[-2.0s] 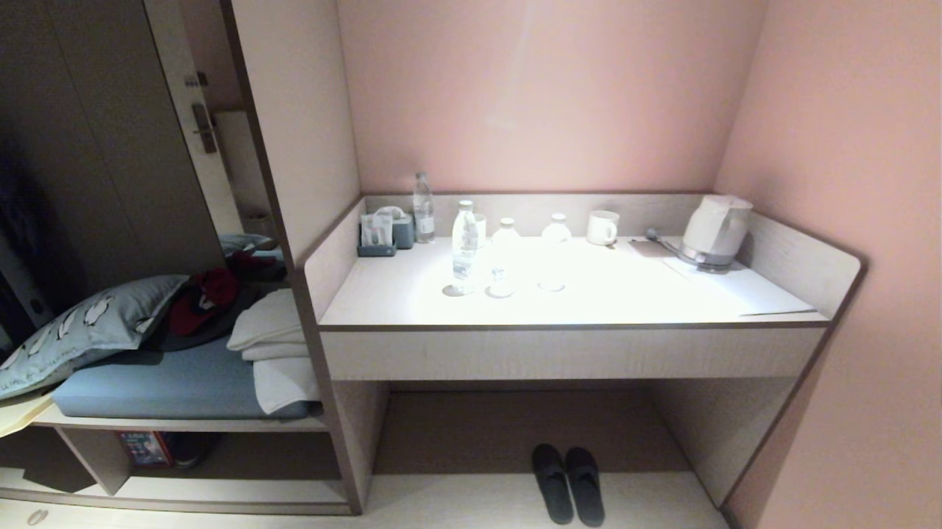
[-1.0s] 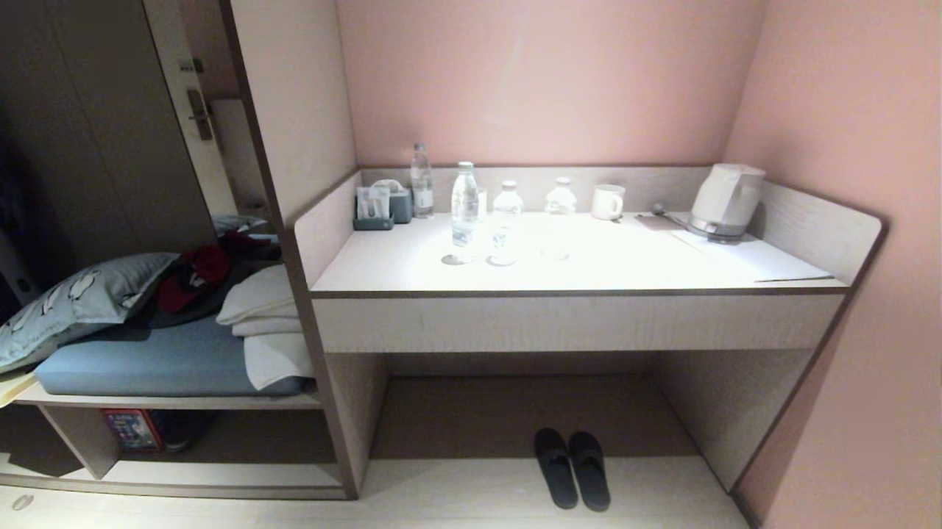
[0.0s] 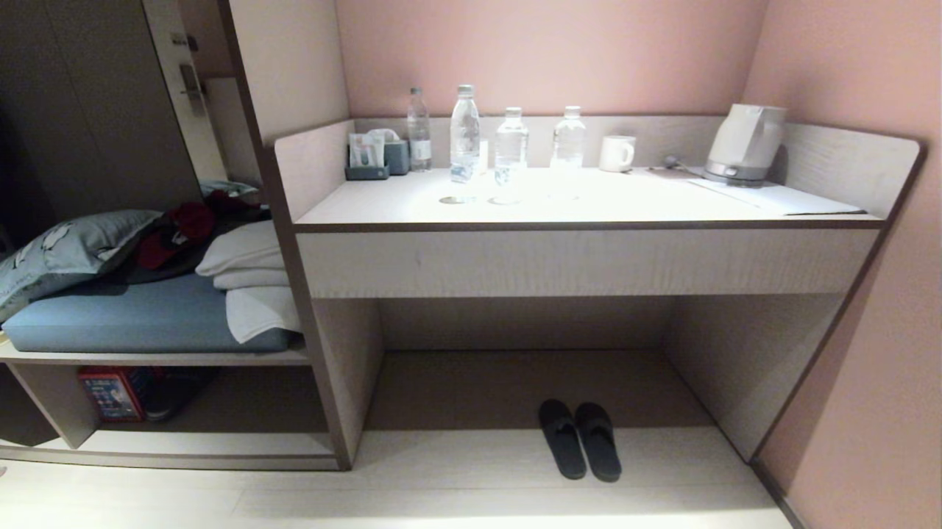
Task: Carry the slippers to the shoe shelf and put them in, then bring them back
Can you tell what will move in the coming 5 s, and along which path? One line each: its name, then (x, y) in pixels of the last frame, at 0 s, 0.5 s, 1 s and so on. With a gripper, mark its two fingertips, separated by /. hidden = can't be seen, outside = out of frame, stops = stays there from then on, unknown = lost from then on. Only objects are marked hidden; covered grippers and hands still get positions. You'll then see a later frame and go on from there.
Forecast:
dark gray slipper: (561, 439) (562, 432) (562, 429) (564, 410) (567, 386) (568, 362) (572, 338) (577, 315) (585, 290) (592, 265) (604, 240)
dark gray slipper: (598, 442) (599, 435) (599, 432) (601, 413) (603, 389) (608, 365) (613, 341) (620, 318) (629, 295) (640, 269) (655, 244)

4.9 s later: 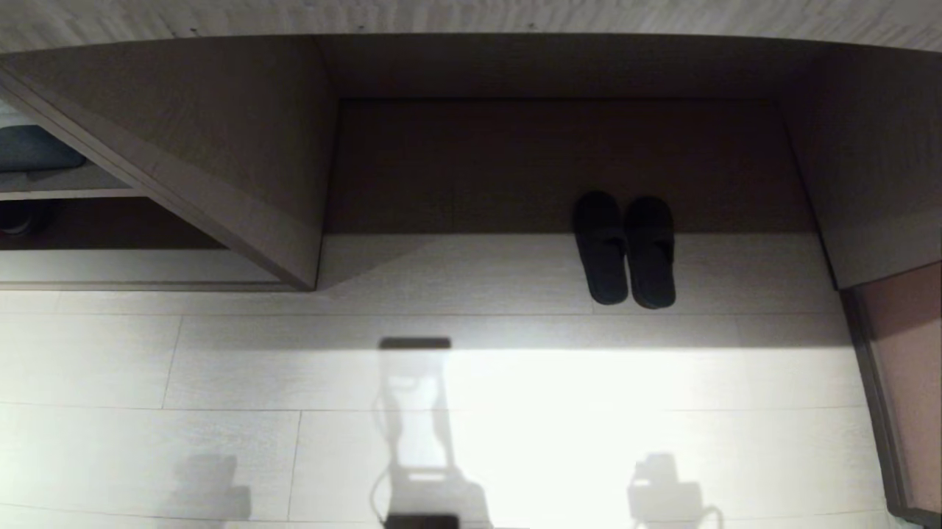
dark gray slipper: (601, 247) (613, 219) (635, 186) (659, 152) (681, 123) (699, 105) (717, 87) (727, 78) stops
dark gray slipper: (651, 251) (668, 225) (697, 193) (726, 160) (754, 132) (776, 115) (799, 97) (811, 88) stops

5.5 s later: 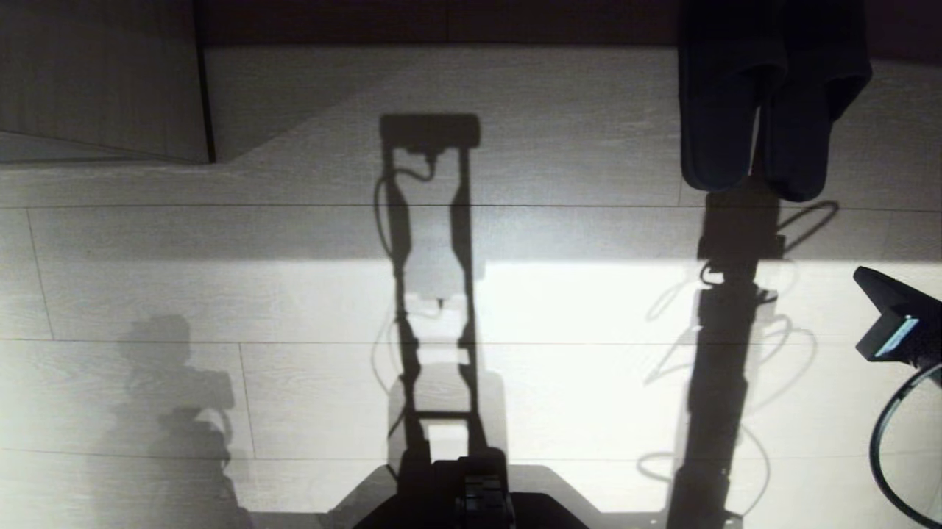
dark gray slipper: (727, 78) (727, 78) (727, 78) (727, 78) (727, 78) (727, 78) (727, 78) (727, 78) (728, 74) (732, 67) (739, 54)
dark gray slipper: (811, 88) (811, 88) (811, 88) (811, 88) (811, 88) (811, 88) (811, 88) (811, 88) (812, 85) (814, 77) (823, 65)
robot's right gripper: (865, 271)/(867, 272) (817, 229)/(819, 229) (800, 199)/(802, 199) (796, 192)/(798, 192) (796, 155)/(799, 155) (772, 134)/(822, 136) (759, 107)/(830, 110) (732, 94)/(808, 97) (717, 95)/(793, 97) (728, 76)/(806, 80) (732, 66)/(810, 69)

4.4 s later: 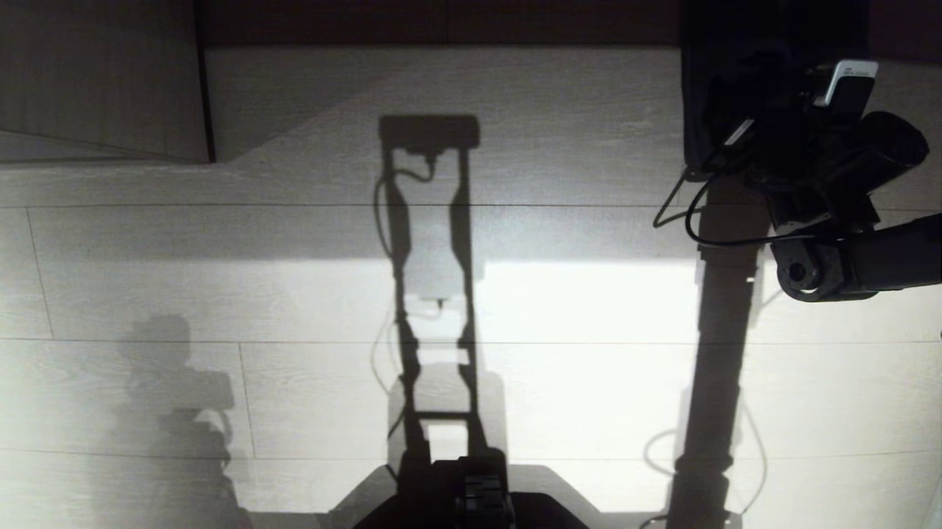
dark gray slipper: (730, 69) (737, 57) (745, 45) (753, 39) (762, 38) (771, 37) stops
dark gray slipper: (812, 79) (821, 67) (830, 55) (838, 49) (847, 48) (856, 47) stops
robot's right gripper: (725, 81)/(802, 85) (732, 68)/(811, 71) (741, 64)/(820, 67) (767, 52)/(849, 56) (782, 46)/(867, 52) (801, 29)/(889, 37) (812, 20)/(900, 29) (814, 15)/(903, 25) (816, 9)/(904, 21) (822, 5)/(910, 19) (822, 5)/(910, 19)

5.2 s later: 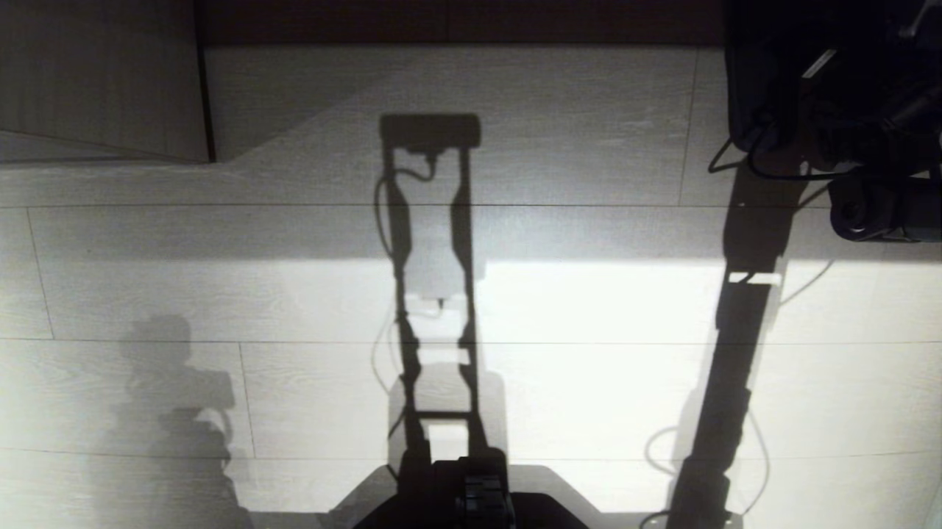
dark gray slipper: (771, 40) (778, 36) (802, 25) (807, 25) (853, 24) (898, 58) (932, 156) (940, 325) (919, 478) (886, 528) (878, 528)
dark gray slipper: (857, 50) (859, 48) (868, 39) (877, 35) (919, 35) (941, 35) hidden hidden hidden (941, 527) (941, 528)
robot's right gripper: (822, 5)/(910, 19) (835, 6)/(897, 17) (863, 11)/(867, 12) (872, 6)/(875, 7) (907, 6)/(911, 6) outside outside outside outside outside outside

